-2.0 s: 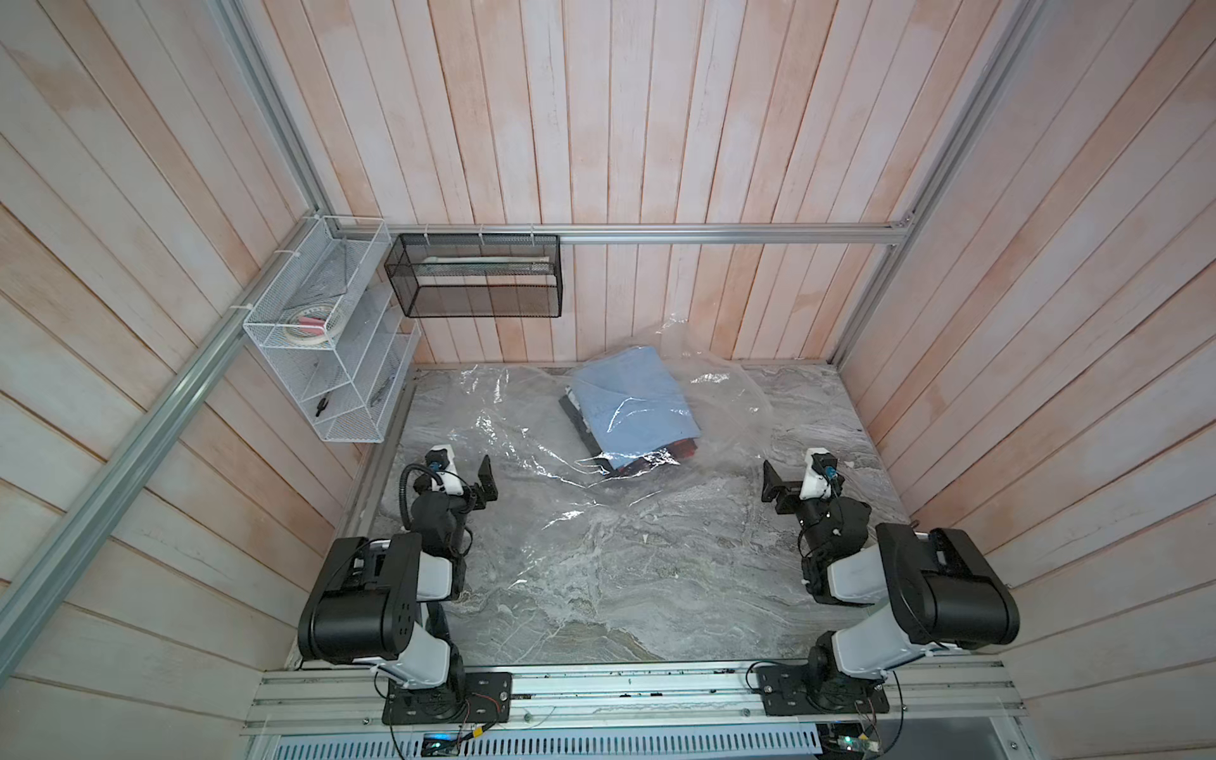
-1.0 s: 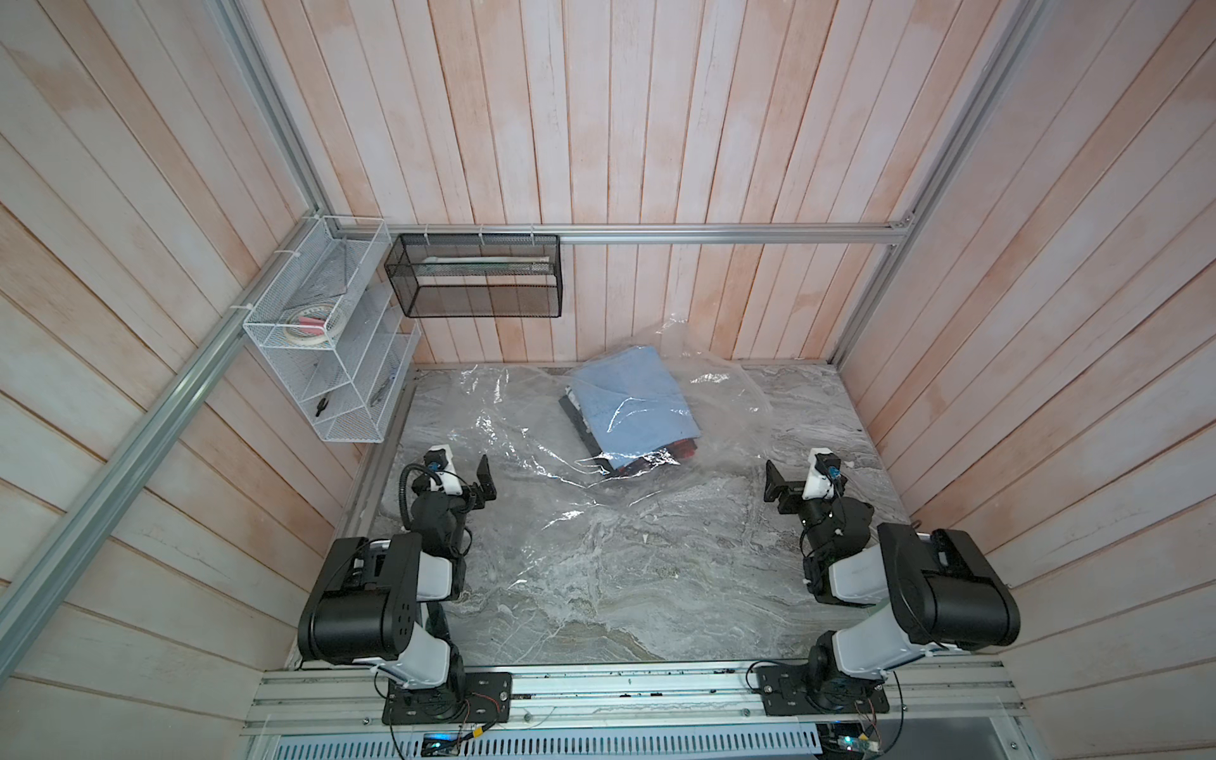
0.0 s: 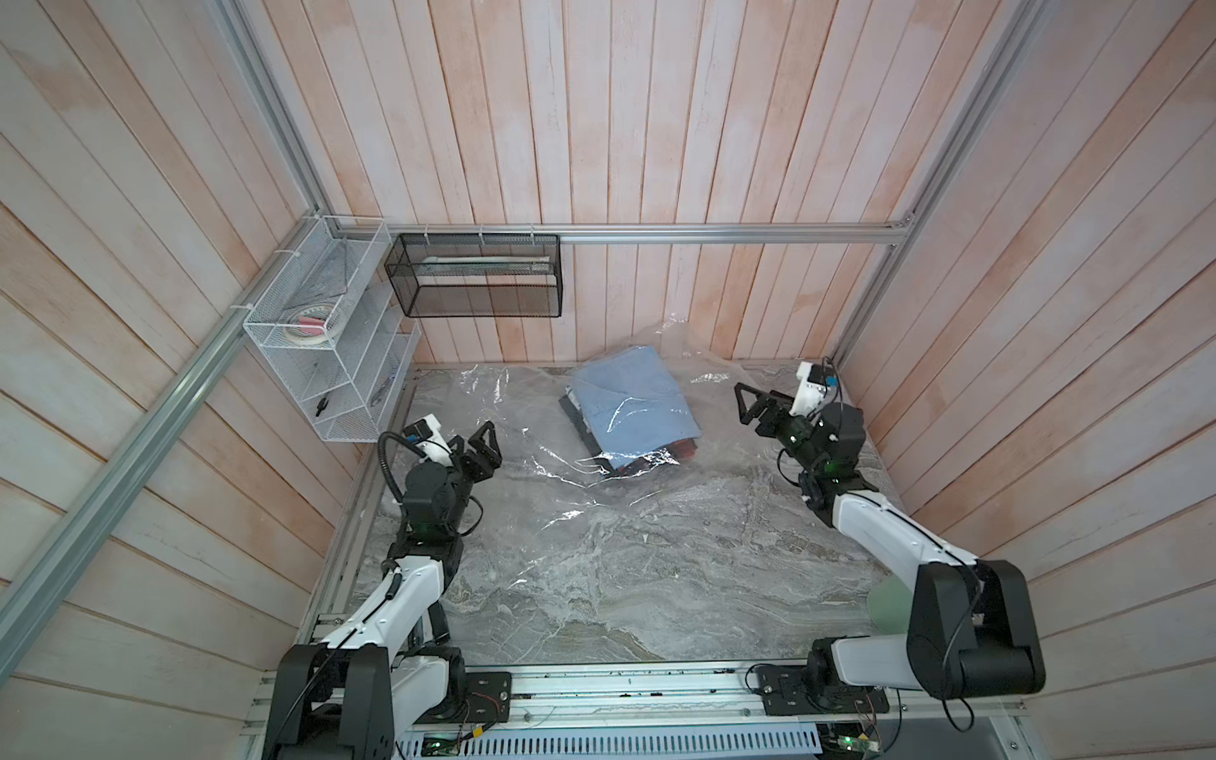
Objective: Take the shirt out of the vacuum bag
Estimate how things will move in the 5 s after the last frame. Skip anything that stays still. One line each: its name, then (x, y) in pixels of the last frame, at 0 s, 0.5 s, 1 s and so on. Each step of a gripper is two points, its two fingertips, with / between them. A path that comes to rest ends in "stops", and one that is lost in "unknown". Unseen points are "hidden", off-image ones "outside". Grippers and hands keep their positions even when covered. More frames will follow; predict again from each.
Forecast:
robot's left gripper: (460, 436)/(490, 424) (536, 471)/(560, 462) (545, 463)/(569, 452) (534, 446)/(558, 435) (528, 416)/(556, 407) (579, 408)/(615, 405) (698, 417)/(737, 424) (719, 450)/(757, 461) (725, 463)/(738, 467) (704, 475)/(705, 475) (678, 461)/(679, 462)
robot's right gripper: (738, 386)/(769, 393) (697, 384)/(732, 393) (688, 437)/(725, 445) (668, 483)/(706, 488) (671, 469)/(711, 472) (776, 399)/(814, 419) (842, 403)/(878, 438) (842, 408)/(878, 443) (838, 410)/(872, 443) (813, 418)/(845, 447) (754, 427)/(778, 449)

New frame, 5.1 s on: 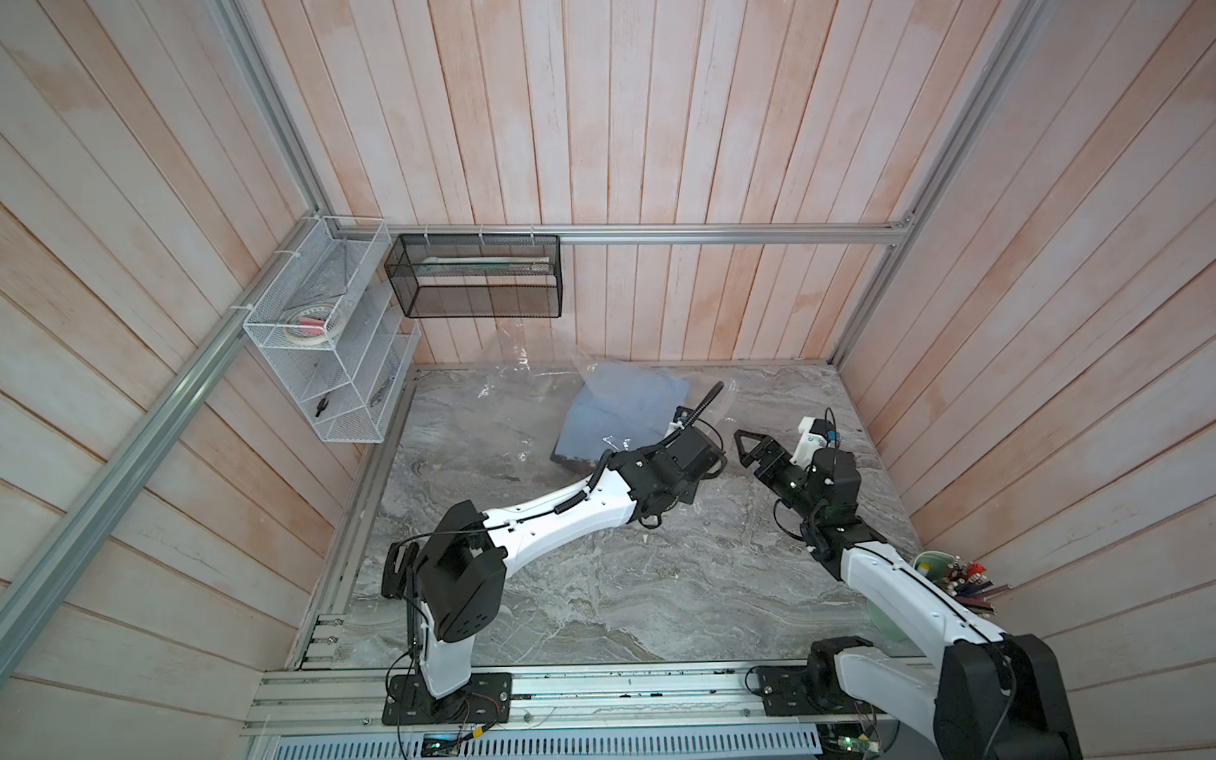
robot's left gripper: (673, 466)/(674, 466) (654, 462)/(655, 463) (668, 469)/(669, 470) (656, 483)/(657, 484) (657, 481)/(658, 481) (650, 483)/(651, 483) stops
robot's right gripper: (739, 432)/(763, 454) (719, 440)/(741, 458) (677, 455)/(694, 465) (662, 438)/(678, 447) (648, 444)/(664, 452) (633, 449)/(649, 455) stops

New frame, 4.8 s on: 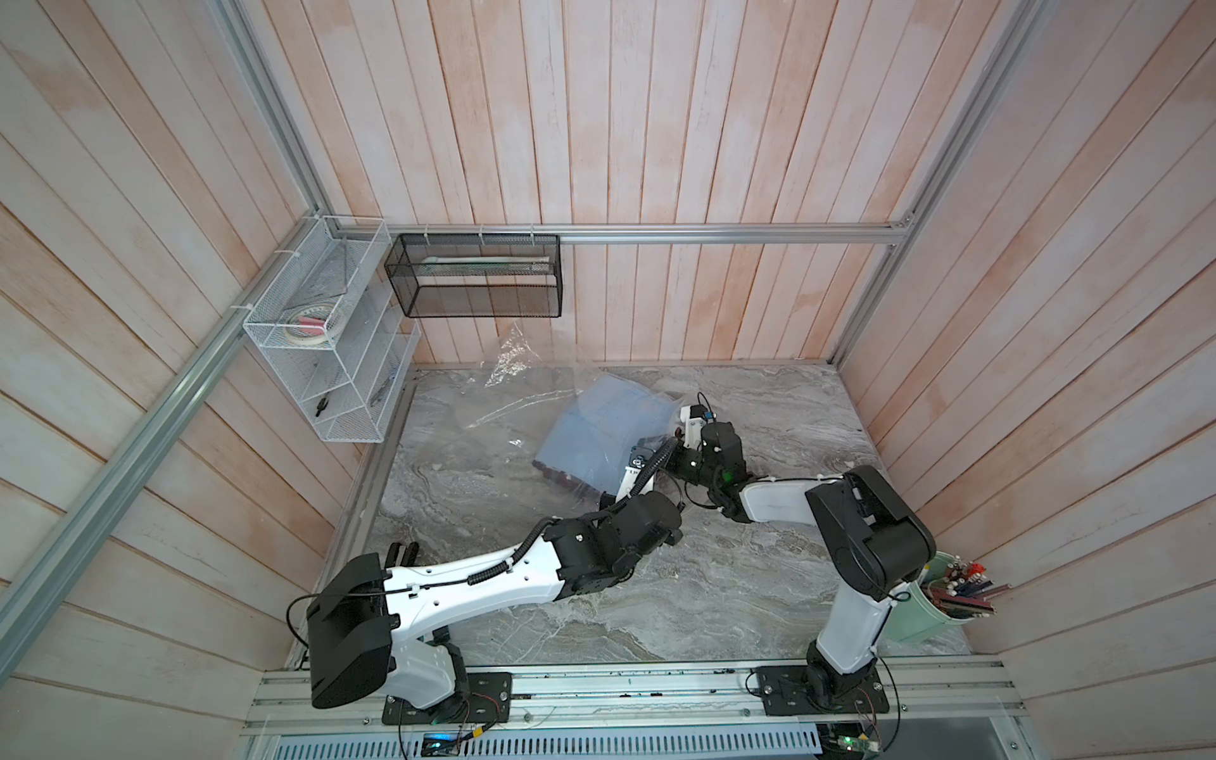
light blue folded shirt: (608, 433) (608, 433) (608, 433) (608, 433) (609, 436) (637, 454) (689, 483) (743, 450) (775, 398) (784, 416) (766, 453)
robot's left gripper: (646, 490)/(647, 490) (646, 490)/(647, 491) (645, 491)/(646, 491) (644, 492)/(645, 493) (644, 493)/(645, 493) (640, 492)/(641, 493) (634, 487)/(635, 487) (617, 490)/(618, 490) (612, 497)/(613, 497) stops
robot's right gripper: (639, 442)/(650, 449) (640, 439)/(652, 446) (640, 438)/(654, 446) (638, 435)/(643, 438) (645, 442)/(646, 443) (663, 456)/(664, 456) (708, 467)/(709, 468) (774, 418)/(775, 418) (816, 363)/(817, 365) (807, 386)/(808, 387) (792, 457)/(793, 459)

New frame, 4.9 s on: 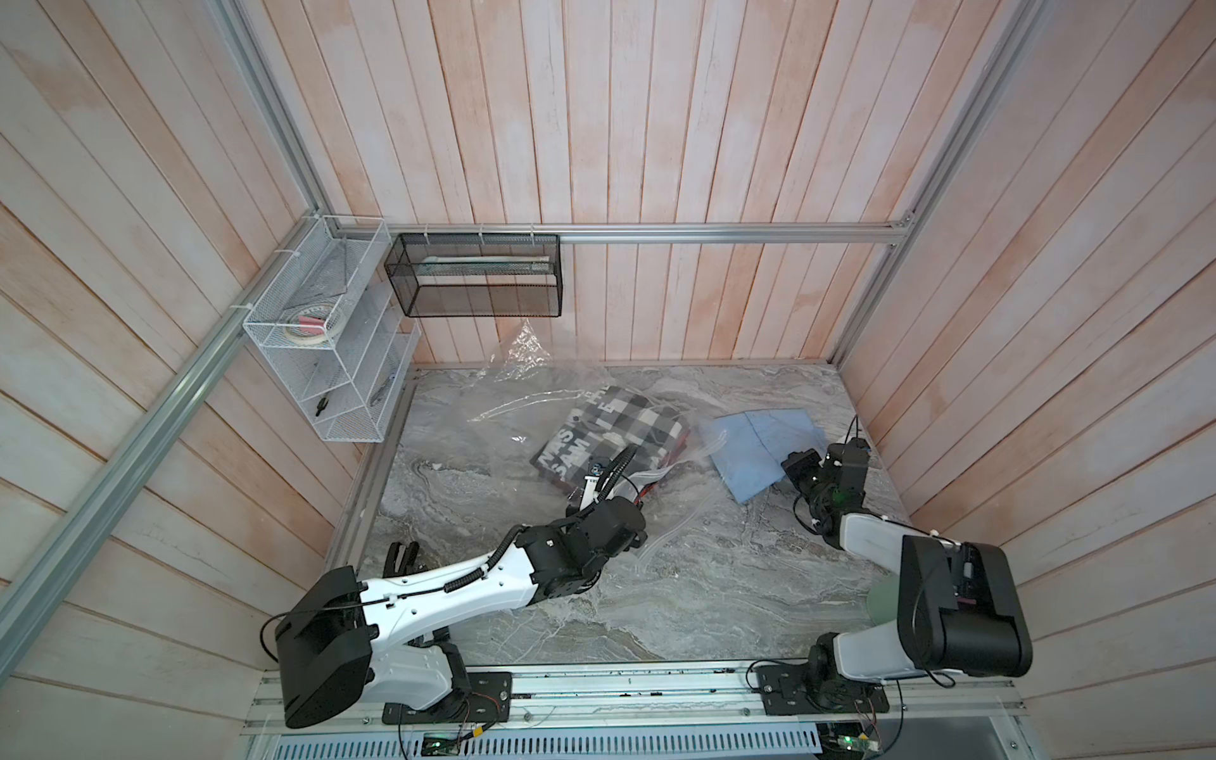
black and white checked shirt: (612, 443) (612, 443) (612, 443) (612, 443) (612, 443) (612, 443) (612, 443) (612, 443) (612, 443) (616, 445) (632, 458)
robot's left gripper: (610, 503)/(611, 503) (610, 503)/(611, 503) (622, 497)/(623, 497) (629, 474)/(630, 474) (634, 473)/(635, 473) stops
robot's right gripper: (792, 455)/(793, 457) (785, 483)/(791, 494) (767, 445)/(793, 473) (680, 460)/(709, 471) (656, 467)/(677, 477) (644, 450)/(662, 461) (645, 451)/(662, 462) (642, 445)/(656, 454) (645, 444)/(648, 446) (648, 435)/(650, 436) (656, 442)/(658, 443)

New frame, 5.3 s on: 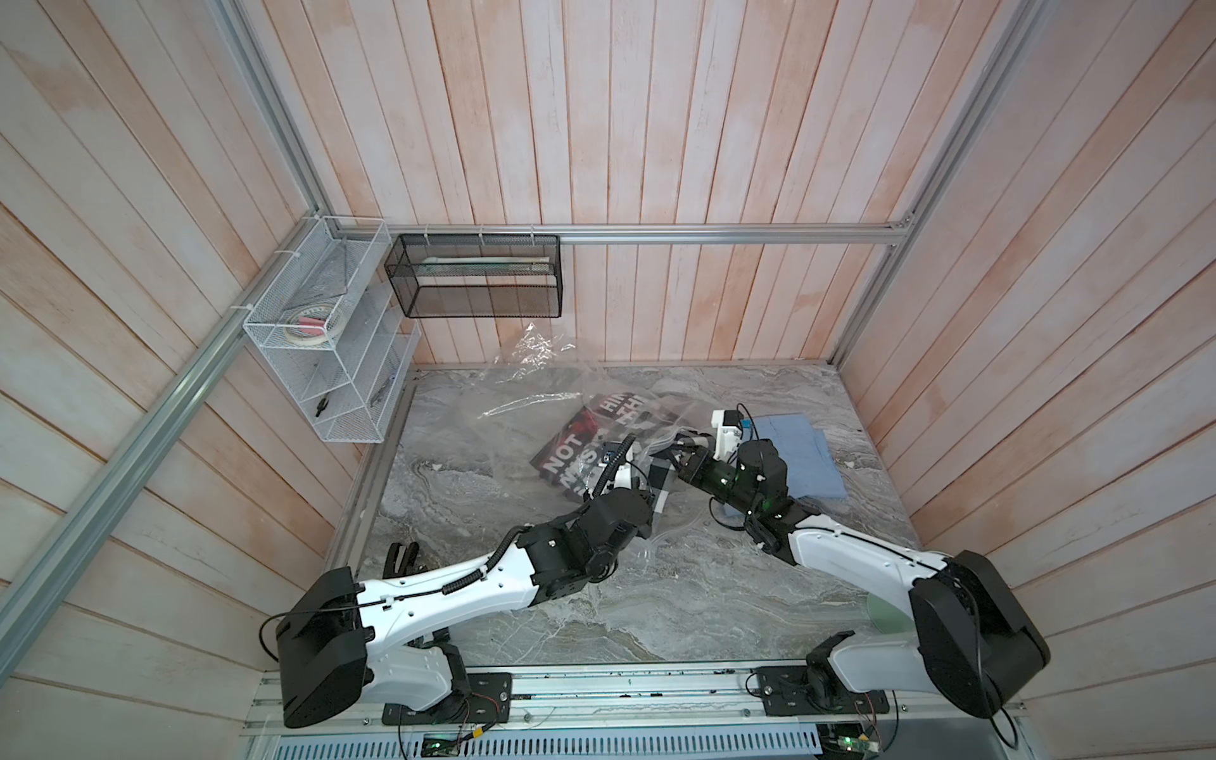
black and white checked shirt: (642, 467) (669, 483) (734, 460) (770, 429) (775, 410) (758, 409) (755, 431) (767, 453) (772, 461) stops
robot's left gripper: (637, 481)/(638, 481) (633, 480)/(634, 480) (629, 481)/(630, 481) (625, 487)/(626, 487) (600, 488)/(601, 488) (587, 491)/(589, 491) (587, 492)/(588, 492) (588, 493)/(589, 493) (594, 494)/(595, 495) (600, 494)/(601, 494) (615, 488)/(616, 488)
robot's right gripper: (665, 447)/(667, 448) (691, 447)/(693, 448) (765, 420)/(766, 421) (821, 379)/(821, 381) (807, 365)/(808, 367) (780, 367)/(780, 369) (772, 409)/(773, 411) (790, 460)/(791, 462) (790, 490)/(791, 492) (785, 480)/(798, 505) (757, 425)/(785, 449)

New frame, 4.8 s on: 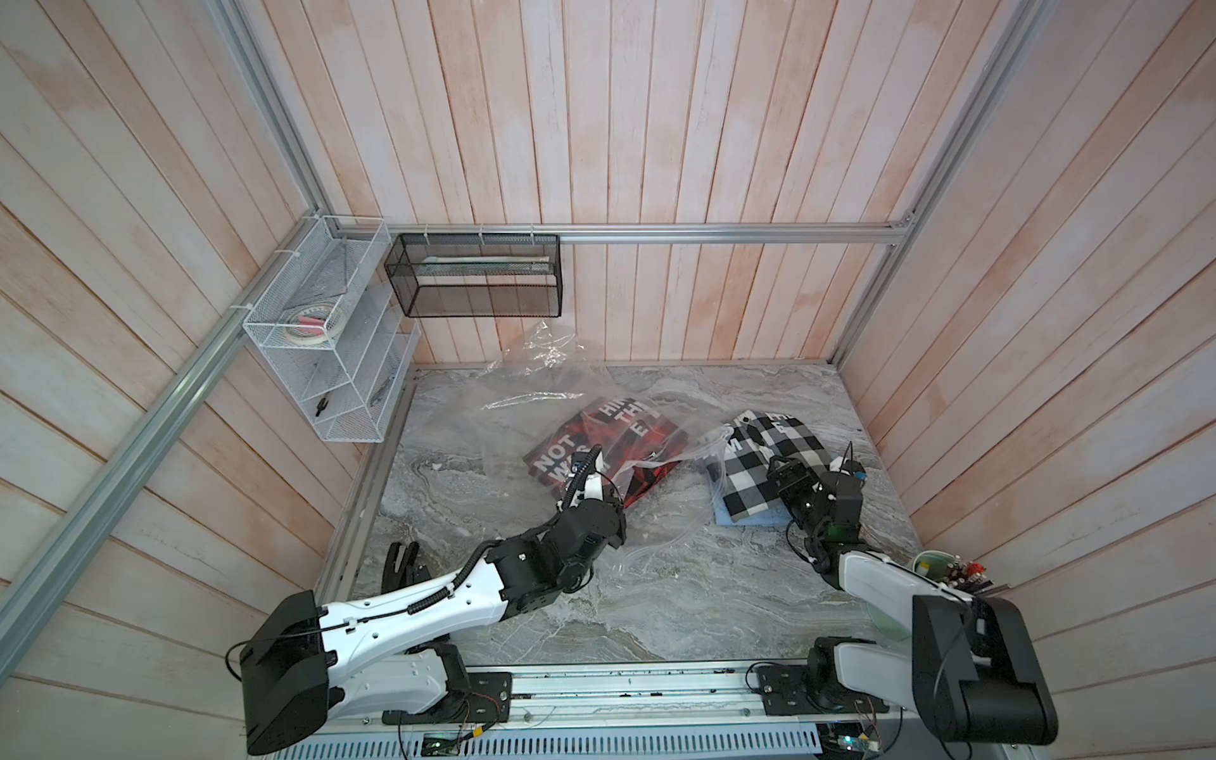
robot's left gripper: (611, 488)/(612, 488) (624, 476)/(625, 476) (628, 471)/(629, 471) (626, 474)/(627, 474) (631, 484)/(632, 484) (629, 489)/(630, 490) stops
robot's right gripper: (773, 458)/(794, 490) (749, 419)/(775, 433) (706, 470)/(731, 477) (657, 501)/(682, 504) (633, 483)/(656, 491) (629, 477)/(649, 488) (632, 478)/(651, 489) (627, 467)/(644, 477) (629, 462)/(644, 471) (631, 463)/(632, 464) (635, 461)/(637, 462)

